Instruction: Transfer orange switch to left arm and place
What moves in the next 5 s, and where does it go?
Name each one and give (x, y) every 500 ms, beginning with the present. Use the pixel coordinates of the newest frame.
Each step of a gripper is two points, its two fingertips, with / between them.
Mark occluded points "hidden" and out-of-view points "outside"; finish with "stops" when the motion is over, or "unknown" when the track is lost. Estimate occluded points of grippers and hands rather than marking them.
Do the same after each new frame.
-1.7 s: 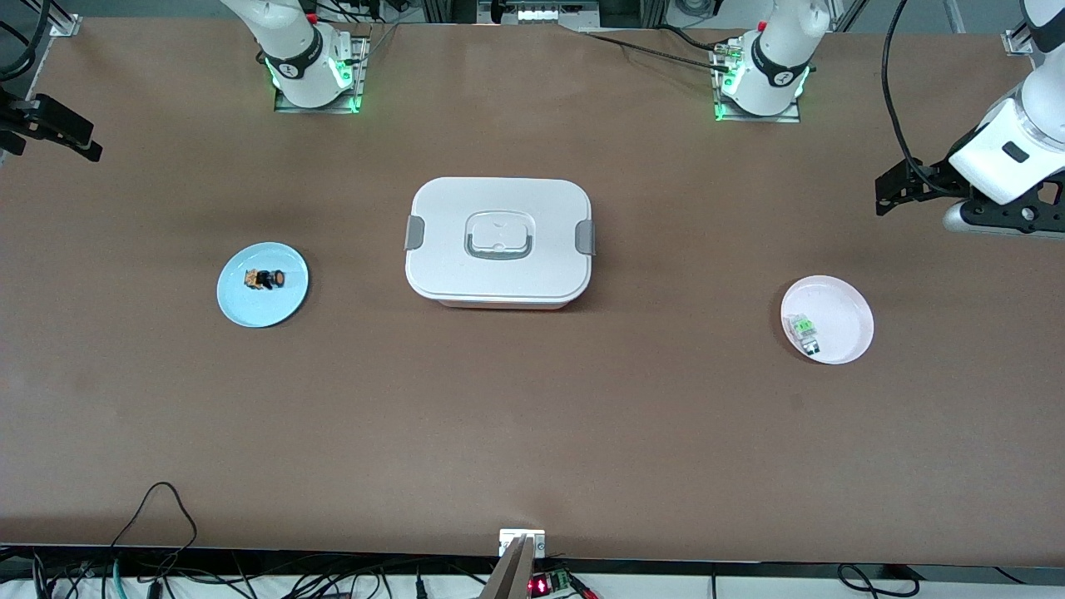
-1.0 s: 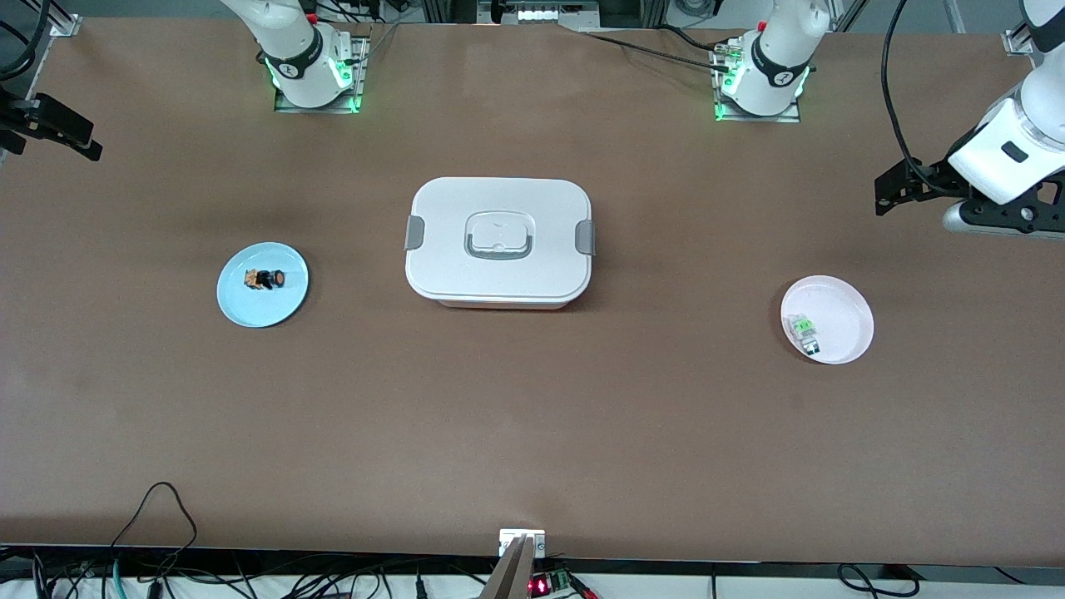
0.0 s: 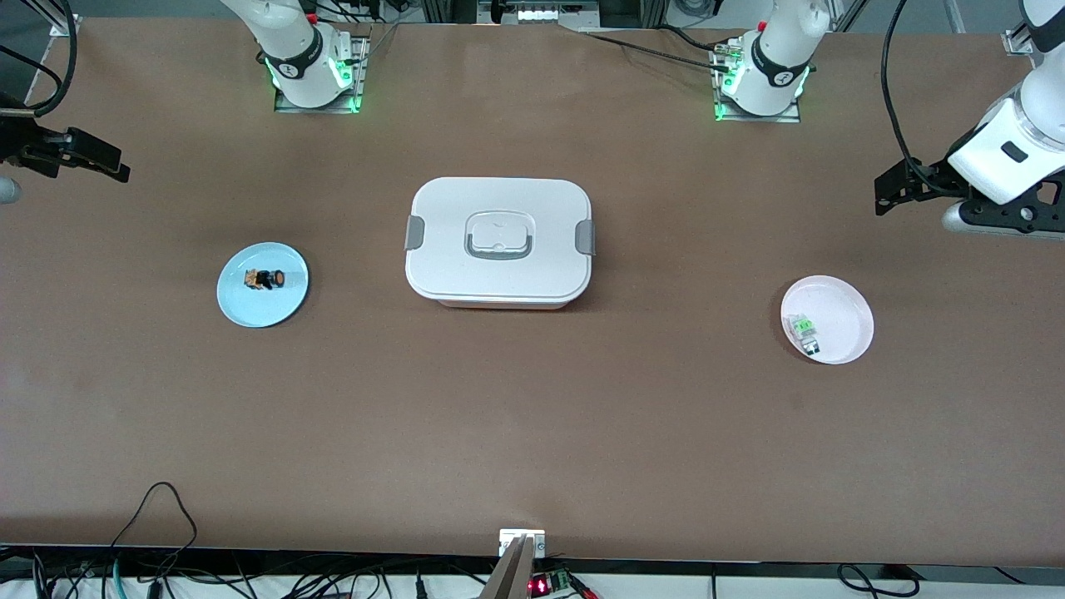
robot's right gripper: (59, 171)/(124, 176) (63, 174)/(127, 178) (93, 202)/(153, 206) (133, 237)/(188, 240) (189, 253)/(236, 256) (221, 265)/(263, 267) (231, 277)/(273, 279) (235, 280)/(276, 282) (237, 282)/(279, 282) (243, 282)/(284, 281) (246, 281)/(286, 280)

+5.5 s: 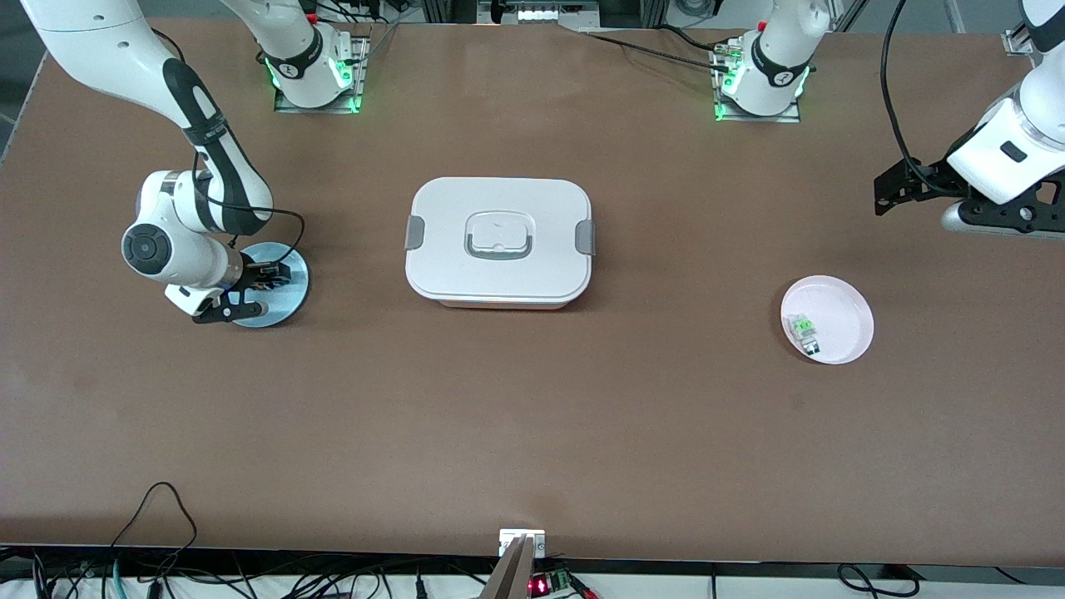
orange and black switch: (265, 278) (259, 276) (241, 268) (243, 261) (261, 251) (288, 238) (321, 243) (360, 257) (422, 240) (494, 227) (537, 222)
robot's left gripper: (878, 210)/(947, 215) (878, 210)/(947, 215) (878, 210)/(947, 215) (875, 206)/(943, 212) (861, 196)/(925, 202) (822, 177)/(875, 186) (779, 158)/(817, 171) (730, 183)/(750, 190) (647, 243)/(662, 243) (593, 263)/(608, 254) (553, 266)/(571, 257)
robot's right gripper: (252, 284)/(283, 280) (250, 287)/(282, 281) (224, 280)/(259, 270) (225, 271)/(261, 257) (248, 268)/(286, 245) (278, 256)/(309, 222) (323, 263)/(341, 218) (364, 284)/(372, 235) (437, 263)/(437, 212) (511, 255)/(511, 205) (549, 249)/(551, 198)

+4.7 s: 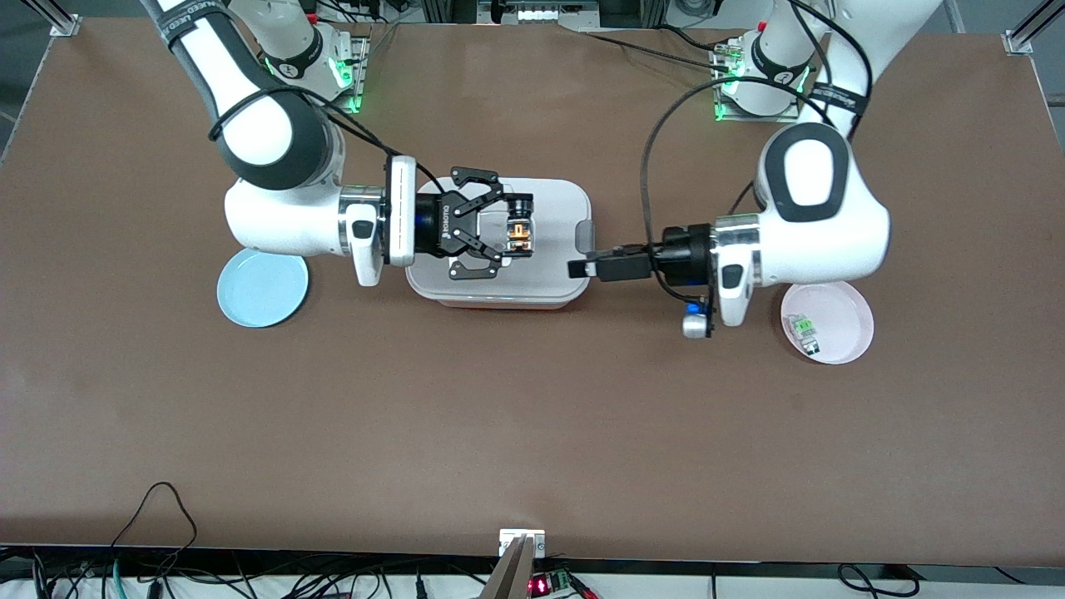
orange and black switch: (519, 226) (544, 221) (556, 219) (556, 224) (555, 227) (554, 231) (554, 231) (554, 231) (554, 231) (561, 235) (607, 242)
robot's left gripper: (570, 269)/(586, 260) (555, 266)/(573, 254) (573, 245)/(589, 233) (584, 242)/(598, 237) (571, 234)/(583, 238) (559, 242)/(570, 244) (553, 244)/(561, 245) (552, 245)/(558, 246) (551, 244)/(558, 246) (556, 247)/(563, 249) (592, 250)/(604, 256)
robot's right gripper: (532, 251)/(533, 201) (558, 248)/(560, 197) (565, 245)/(568, 195) (565, 249)/(568, 200) (565, 255)/(568, 206) (565, 257)/(568, 208) (565, 257)/(568, 208) (564, 258)/(567, 209) (562, 262)/(565, 204) (557, 267)/(561, 202) (527, 288)/(533, 224)

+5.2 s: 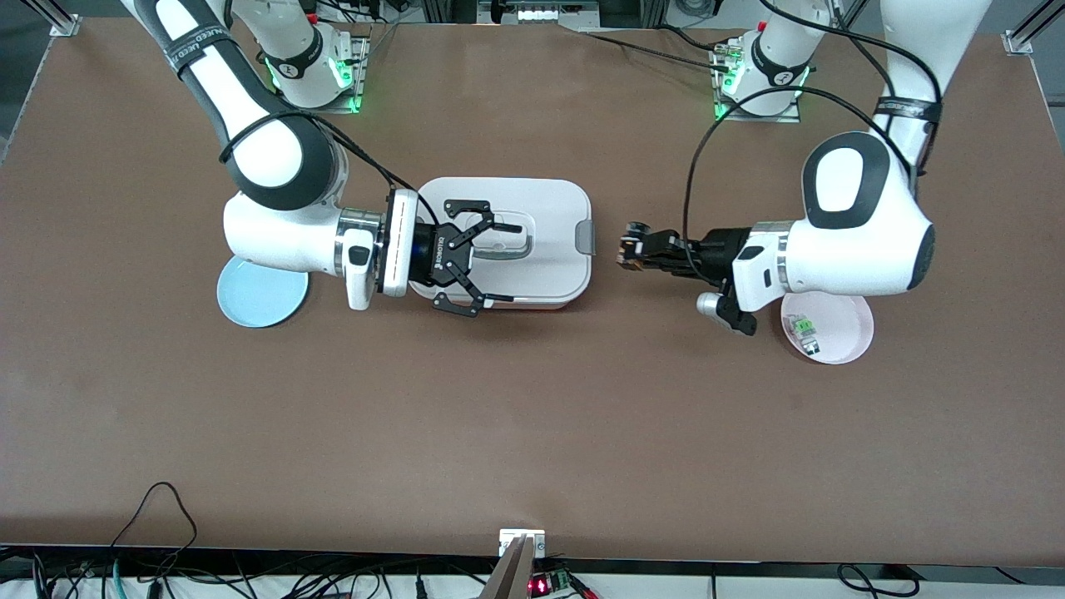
orange and black switch: (632, 245) (699, 260) hidden hidden hidden hidden hidden (840, 326) stops
robot's left gripper: (625, 252)/(638, 260) (695, 257)/(708, 272) (791, 280)/(802, 299) (847, 314)/(855, 333) (841, 321)/(847, 340) (832, 314)/(840, 342) (851, 287)/(871, 331) (891, 247)/(937, 286) (888, 212)/(954, 233) (882, 245)/(947, 252) (875, 226)/(942, 230)
robot's right gripper: (513, 296)/(521, 233) (487, 304)/(497, 242) (420, 321)/(444, 267) (371, 309)/(412, 273) (308, 293)/(354, 267) (230, 236)/(288, 224) (114, 213)/(189, 213) (14, 215)/(83, 228) (12, 193)/(84, 204) (28, 175)/(98, 184) (38, 173)/(104, 180)

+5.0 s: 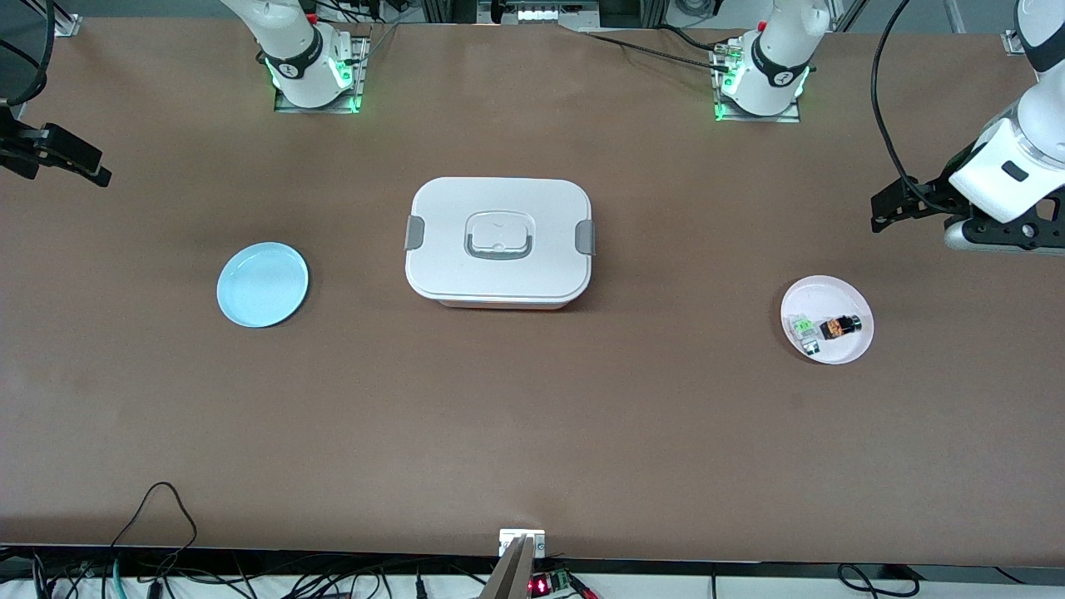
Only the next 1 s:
robot's left gripper: (875, 226)/(942, 229) (872, 228)/(938, 229) (865, 213)/(930, 212)

